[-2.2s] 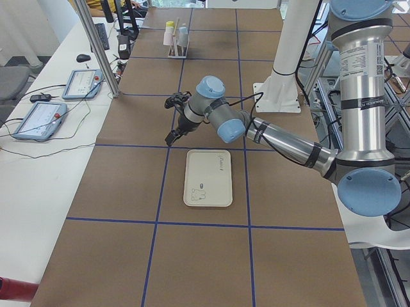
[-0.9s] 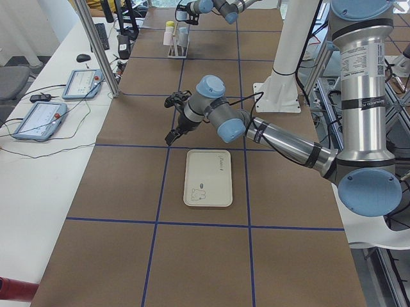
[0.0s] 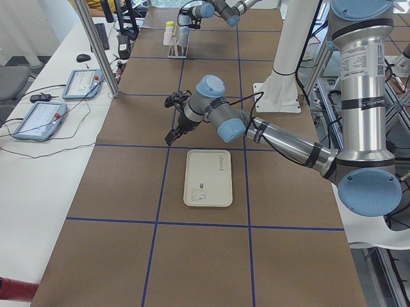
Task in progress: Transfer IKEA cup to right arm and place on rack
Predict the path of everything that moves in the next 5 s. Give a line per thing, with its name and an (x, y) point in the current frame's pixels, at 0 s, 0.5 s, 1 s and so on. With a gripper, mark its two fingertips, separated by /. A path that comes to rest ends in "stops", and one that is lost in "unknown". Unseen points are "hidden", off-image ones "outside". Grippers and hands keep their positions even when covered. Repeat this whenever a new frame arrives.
light blue cup: (184, 20) (184, 22) (184, 24) (184, 26) (185, 27) stops
robot's left gripper: (169, 144)/(184, 134) (169, 144)/(183, 134) (169, 144)/(183, 133) (169, 144)/(183, 134) (169, 144)/(183, 133) (169, 144)/(183, 133) (170, 143)/(184, 132) (171, 142)/(186, 131) (171, 142)/(186, 131) (173, 159)/(186, 146) (175, 190)/(185, 171)
robot's right gripper: (189, 15)/(181, 14) (189, 16)/(182, 15) (189, 17)/(182, 17) (190, 19)/(182, 19) (189, 19)/(182, 19) (191, 20)/(181, 20) (188, 18)/(178, 16) (189, 6)/outside (196, 8)/outside (204, 4)/outside (210, 4)/outside

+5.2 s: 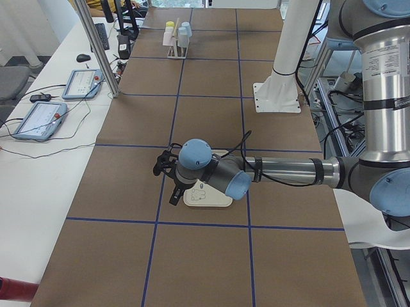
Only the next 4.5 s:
robot's left gripper: (175, 199)/(186, 179) (174, 218)/(185, 197) (173, 228)/(184, 207) (177, 227)/(188, 206) (195, 244)/(201, 220) (206, 239)/(210, 214) (201, 238)/(206, 214) stops

